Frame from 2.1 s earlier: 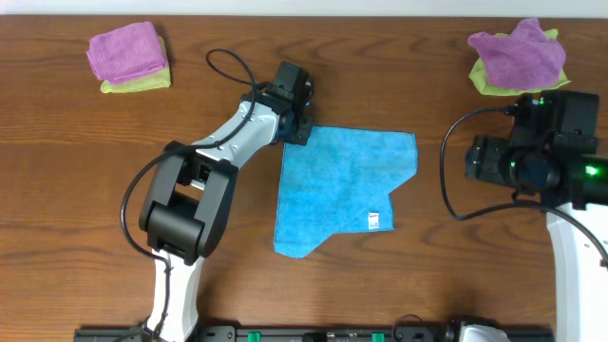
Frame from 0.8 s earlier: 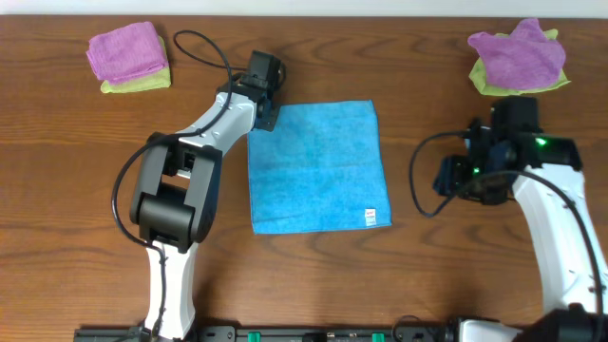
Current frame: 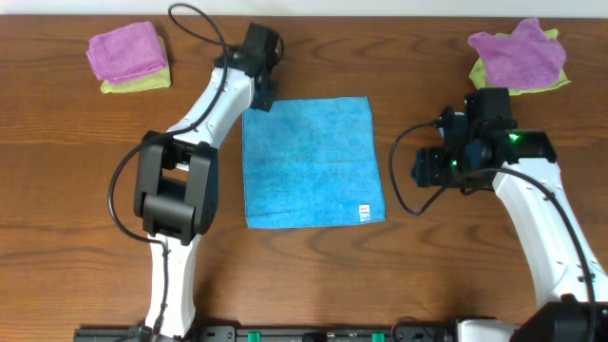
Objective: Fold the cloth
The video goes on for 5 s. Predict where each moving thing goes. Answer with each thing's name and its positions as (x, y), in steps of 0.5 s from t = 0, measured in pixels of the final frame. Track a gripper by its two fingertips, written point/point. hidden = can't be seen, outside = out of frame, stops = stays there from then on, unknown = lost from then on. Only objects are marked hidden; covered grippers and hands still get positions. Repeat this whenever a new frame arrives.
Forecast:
robot's left gripper: (254, 92)/(254, 92) (251, 120)/(252, 120) (250, 204)/(251, 204) (246, 224)/(255, 219) (236, 206)/(250, 199) (248, 212)/(261, 204) (249, 213)/(264, 204) (251, 219)/(265, 210) (254, 221)/(265, 213) (259, 212)/(260, 212) (259, 193)/(260, 192)
robot's right gripper: (413, 173)/(443, 174) (421, 165)/(448, 167) (408, 179)/(431, 183) (394, 194)/(414, 200) (388, 195)/(407, 201) (381, 204)/(397, 212) (379, 204)/(393, 210) (372, 205)/(381, 212) (371, 208)/(377, 215) (376, 217)/(376, 217) (382, 195)/(382, 195)

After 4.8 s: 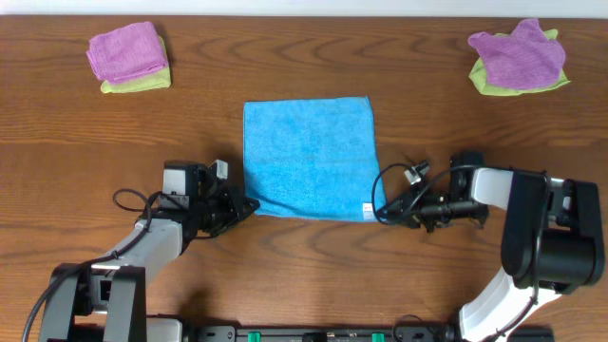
blue cloth: (312, 160) (309, 141) (309, 129) (306, 121) (304, 112) (304, 111) (306, 114) stops
robot's left gripper: (260, 201)/(260, 201) (252, 164)/(253, 164) (253, 121)/(253, 121) (245, 102)/(246, 102) (240, 83)/(241, 82) (244, 93)/(244, 92) (248, 101)/(248, 101) (250, 109)/(250, 109) (246, 112)/(247, 112) (230, 115)/(243, 108) (228, 99)/(234, 97)
robot's right gripper: (379, 214)/(379, 214) (370, 168)/(370, 168) (373, 129)/(373, 129) (367, 110)/(367, 110) (361, 86)/(361, 86) (363, 104)/(363, 104) (370, 116)/(370, 116) (374, 124)/(374, 124) (370, 127)/(370, 127) (373, 124)/(391, 131) (385, 117)/(401, 125)

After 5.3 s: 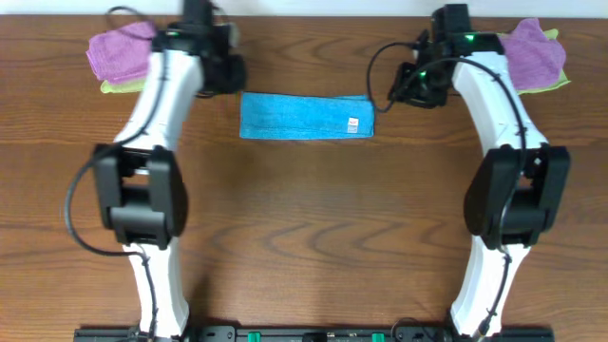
blue cloth: (306, 117) (306, 117) (306, 117) (306, 117) (306, 117) (305, 117) (302, 116) (298, 114) (295, 111) (291, 109) (285, 108)
robot's left gripper: (243, 82)/(244, 82) (262, 108)/(263, 108) (260, 112)/(261, 112) (260, 113)/(261, 113) stops
robot's right gripper: (388, 98)/(402, 101) (372, 99)/(394, 100) (369, 95)/(398, 97) (376, 112)/(398, 124) (364, 112)/(380, 124) (351, 116)/(362, 123) (358, 120)/(358, 120) (349, 101)/(349, 101) (331, 101)/(331, 101) (322, 87)/(322, 87) (307, 88)/(307, 88)

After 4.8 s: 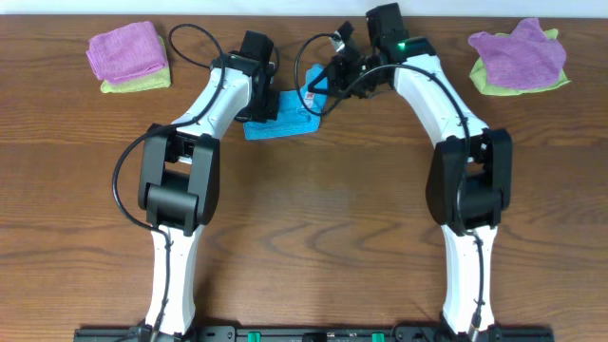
blue cloth: (286, 108) (285, 107) (284, 106) (281, 107) (277, 108) (272, 109) stops
robot's left gripper: (265, 115)/(266, 115) (264, 114)/(265, 115) (264, 113)/(265, 113) (253, 104)/(254, 104) (214, 70)/(215, 69) (188, 76)/(189, 76) (189, 75)/(190, 75) (189, 75)/(190, 75) (189, 74)/(190, 74) (189, 72)/(190, 72) (196, 75)/(197, 74)
robot's right gripper: (309, 89)/(309, 89) (305, 85)/(305, 85) (303, 85)/(303, 85) (303, 86)/(303, 86) (291, 94)/(291, 94) (275, 99)/(275, 99) (270, 100)/(270, 100) (271, 108)/(271, 108) (270, 109)/(271, 109) (246, 107)/(268, 106) (310, 97)/(334, 105)

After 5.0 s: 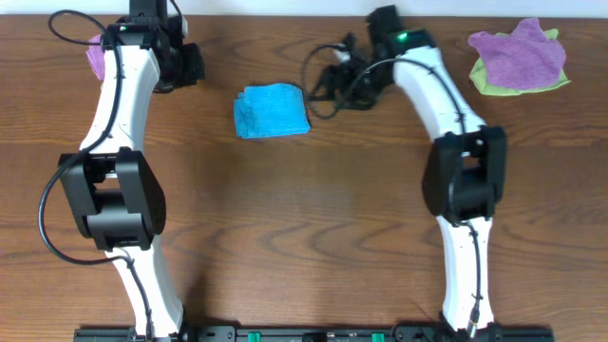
blue cloth: (272, 111) (272, 111) (272, 111) (272, 111) (272, 111) (272, 111) (272, 111) (299, 108) (290, 86) (235, 56) (171, 25)
robot's left gripper: (196, 75)/(197, 75) (204, 97)/(205, 97) (212, 97)/(213, 97) (215, 93)/(228, 89) (224, 108)/(247, 96) (232, 118)/(253, 106) (237, 119)/(257, 106) (291, 118)/(291, 117) (276, 93)/(277, 92) (238, 47)/(239, 47) (157, 27)/(158, 27)
robot's right gripper: (316, 98)/(343, 105) (405, 72)/(446, 68) (471, 182)/(523, 187) (477, 203)/(538, 217) stops

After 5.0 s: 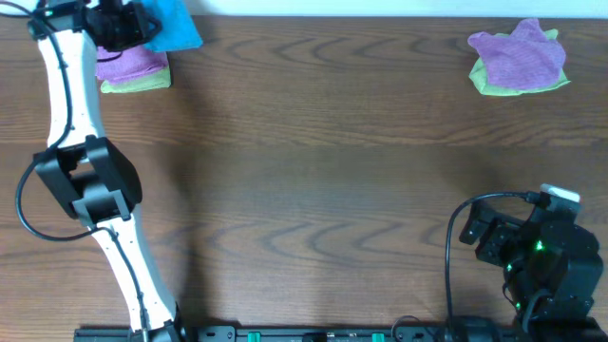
blue cloth: (171, 25) (146, 27) (136, 27) (133, 34) (130, 41) (127, 45) (124, 47) (121, 47) (120, 48) (120, 48) (129, 48)
robot's left gripper: (157, 27)/(158, 27) (131, 31)/(131, 31) (125, 28)/(125, 28) (112, 40)/(112, 40) (121, 48)/(121, 47) (103, 57)/(124, 42) (86, 65)/(114, 43) (53, 53)/(86, 29) (112, 22)/(113, 21) (108, 12)/(108, 11) (144, 34)/(144, 33)
robot's right gripper: (476, 199)/(533, 218) (474, 205)/(531, 223) (474, 205)/(531, 224) (474, 205)/(531, 224) (474, 205)/(531, 224) (475, 204)/(531, 225) (474, 204)/(529, 224) (470, 204)/(524, 224) (469, 204)/(523, 223) stops

